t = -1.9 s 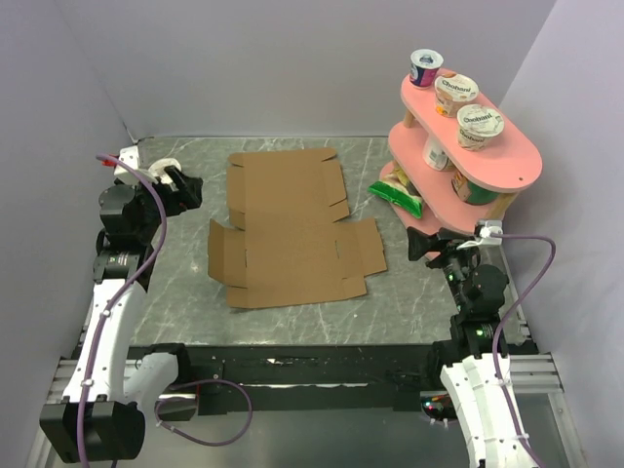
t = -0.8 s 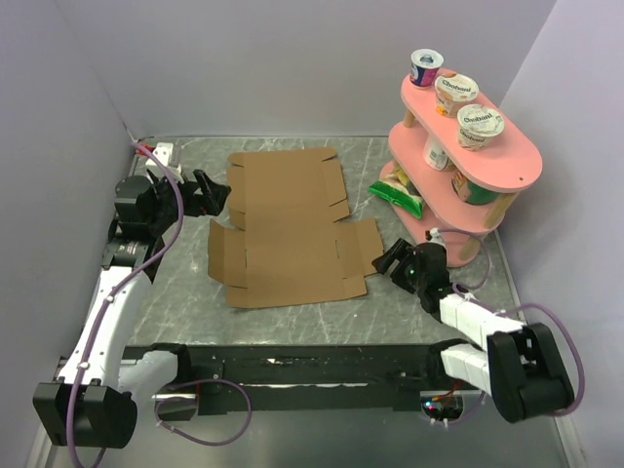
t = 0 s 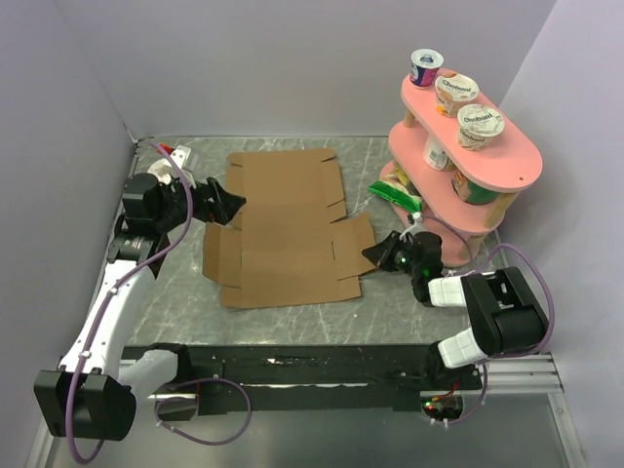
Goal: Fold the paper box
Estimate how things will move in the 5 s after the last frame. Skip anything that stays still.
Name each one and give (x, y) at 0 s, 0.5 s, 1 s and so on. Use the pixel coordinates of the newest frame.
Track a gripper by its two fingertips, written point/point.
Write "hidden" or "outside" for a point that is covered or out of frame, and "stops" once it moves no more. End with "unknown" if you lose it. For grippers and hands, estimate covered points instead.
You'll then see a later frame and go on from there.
brown cardboard box blank: (287, 232) (291, 190) (290, 207) (273, 254) (271, 257) (273, 266) (276, 273) (264, 228) (265, 238) (265, 242) (288, 209)
white Chobani yogurt cup: (478, 128) (485, 125) (508, 113) (509, 115) (513, 121) (518, 130) (520, 136) (521, 142) (520, 148) (519, 155) (518, 158)
robot's left gripper: (218, 189)/(244, 198) (256, 136)/(274, 160) (270, 83)/(284, 123) (316, 139)/(323, 172) (318, 169)/(324, 198) (321, 189)/(322, 194) (312, 186)/(312, 186) (245, 133)/(246, 134) (244, 149)/(244, 149) (241, 146)/(242, 147) (215, 123)/(236, 142)
robot's right gripper: (363, 250)/(363, 250) (363, 168)/(363, 168) (355, 163)/(355, 163) (335, 192)/(335, 192) (333, 198)/(333, 198) (334, 203)/(335, 202) (354, 183)/(377, 159) (368, 167)/(393, 145) (349, 174)/(364, 148) (329, 186)/(332, 178) (340, 150)/(340, 150)

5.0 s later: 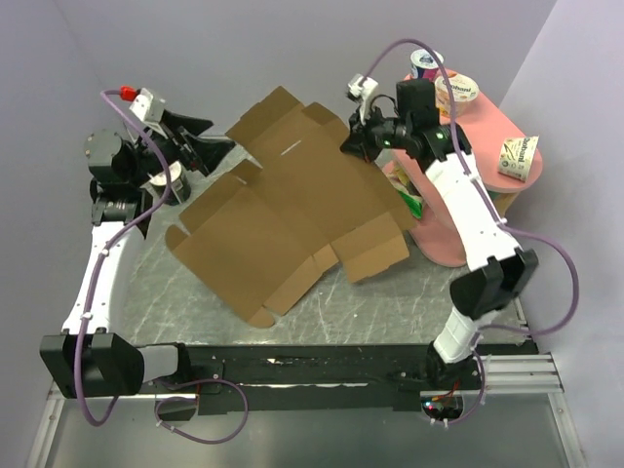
brown cardboard box blank: (290, 207) (300, 236) (297, 256) (298, 273) (298, 291) (297, 295) (299, 297) (301, 298) stops
robot's left gripper: (212, 123)/(233, 141) (204, 201)/(228, 195) (232, 248)/(250, 242) (242, 253)/(254, 248) (239, 249)/(253, 246) (248, 247)/(257, 246) (265, 248)/(268, 248) (277, 256)/(286, 256) (249, 239)/(272, 240) (257, 211)/(281, 224) (262, 198)/(285, 215)
robot's right gripper: (340, 148)/(340, 148) (329, 167)/(329, 167) (310, 183)/(310, 183) (297, 204)/(297, 204) (298, 216)/(298, 216) (298, 219)/(298, 219) (301, 220)/(301, 220) (304, 219)/(304, 219) (311, 219)/(311, 219) stops

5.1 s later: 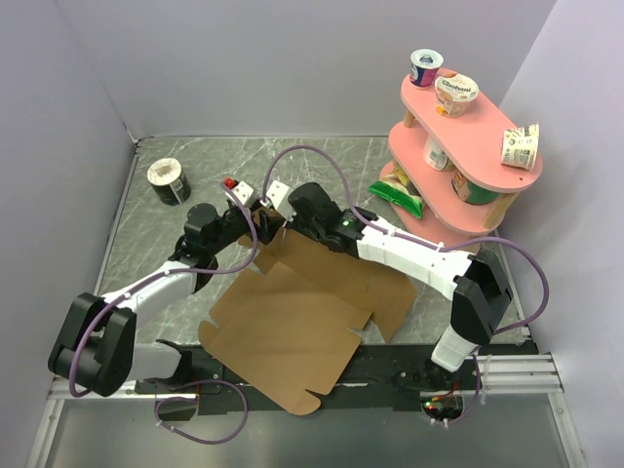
brown cardboard box blank: (304, 301) (304, 301) (305, 302) (304, 294) (308, 264) (308, 268) (308, 268) (308, 268) (315, 275) (311, 281) (312, 286)
robot's left gripper: (266, 202)/(285, 217) (278, 210)/(291, 222) (285, 219)/(298, 230) (243, 217)/(269, 225) (223, 234)/(248, 230) (219, 240)/(240, 234) (190, 212)/(210, 203) (217, 182)/(232, 176) (242, 203)/(257, 201) (252, 208)/(264, 202) (255, 215)/(268, 208)
robot's right gripper: (310, 219)/(310, 219) (314, 219)/(314, 219) (317, 219)/(317, 219) (317, 209)/(317, 209) (304, 187)/(304, 187) (295, 199)/(295, 199) (296, 203)/(296, 203) (295, 204)/(295, 204) (295, 205)/(295, 205) (305, 204)/(305, 204) (313, 205)/(313, 205)

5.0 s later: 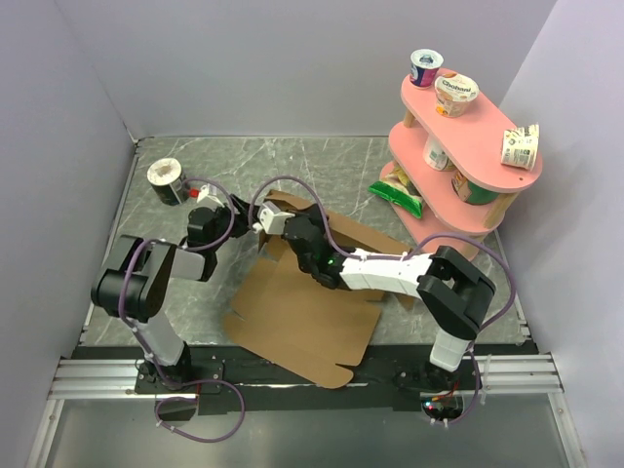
brown cardboard box blank: (312, 287) (317, 291) (318, 298) (308, 305) (309, 307) (320, 308) (322, 302) (323, 303) (322, 305) stops
robot's left gripper: (254, 216)/(268, 209) (252, 219)/(269, 214) (253, 213)/(271, 210) (254, 189)/(274, 193) (242, 206)/(260, 210) (262, 225)/(262, 225) (269, 215)/(269, 215) (272, 218)/(272, 218) (272, 220)/(272, 220) (269, 225)/(269, 225) (272, 228)/(273, 228)
robot's right gripper: (314, 205)/(314, 205) (318, 209)/(318, 209) (324, 209)/(324, 209) (313, 213)/(313, 213) (312, 213)/(312, 213) (304, 214)/(324, 189) (289, 192)/(320, 189) (273, 197)/(299, 207) (283, 187)/(307, 201) (307, 204)/(314, 207) (323, 199)/(326, 199)

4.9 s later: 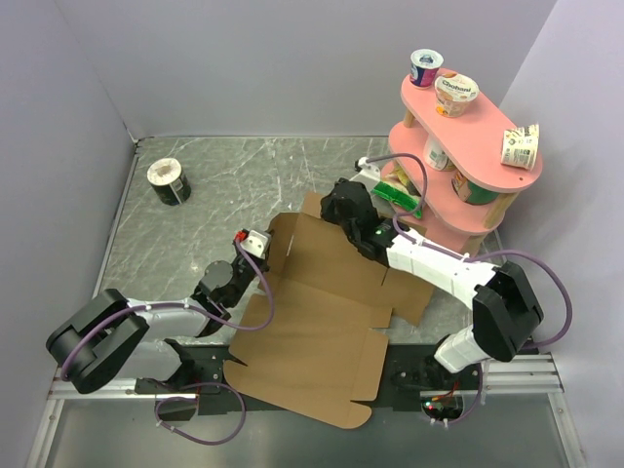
brown cardboard box blank: (324, 309) (324, 307) (327, 306) (326, 307) (324, 308) (322, 313) (319, 319) (315, 325) (312, 324) (311, 310) (309, 296)
robot's left gripper: (272, 228)/(273, 228) (272, 227)/(273, 227) (273, 226)/(274, 227) (274, 228)/(274, 228) (273, 227)/(274, 228) (273, 227)/(274, 228) (273, 226)/(273, 227) (273, 226)/(274, 226) (273, 225)/(274, 226) (270, 219)/(278, 224) (245, 204)/(272, 215)
robot's right gripper: (325, 199)/(326, 200) (316, 205)/(345, 199) (302, 178)/(327, 163) (300, 199)/(321, 190) (311, 199)/(328, 192) (317, 204)/(326, 200) (321, 211)/(328, 208) (325, 211)/(333, 208) (327, 213)/(327, 213) (325, 209)/(325, 209) (318, 196)/(318, 196)

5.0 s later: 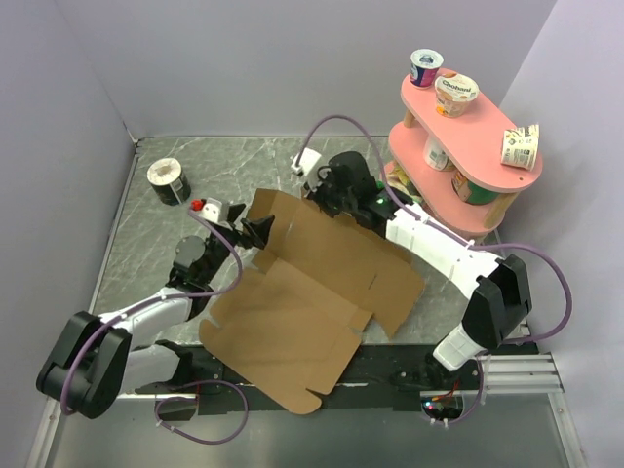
brown cardboard box blank: (309, 294) (303, 292) (298, 303) (297, 305) (297, 306) (299, 308) (305, 310) (310, 313) stops
robot's left gripper: (245, 204)/(272, 215) (229, 221)/(254, 220) (213, 236)/(236, 231) (199, 207)/(220, 199) (248, 221)/(266, 221) (253, 233)/(273, 233) (252, 241)/(272, 245) (261, 257)/(278, 261) (266, 253)/(281, 263) (270, 248)/(283, 259) (271, 250)/(284, 260)
robot's right gripper: (318, 196)/(318, 196) (297, 205)/(297, 205) (286, 225)/(286, 225) (288, 225)/(288, 225) (287, 222)/(287, 222) (286, 223)/(286, 223) (291, 228)/(291, 228) (295, 231)/(295, 231) (296, 232)/(296, 232) (294, 244)/(303, 228) (300, 244)/(303, 239)

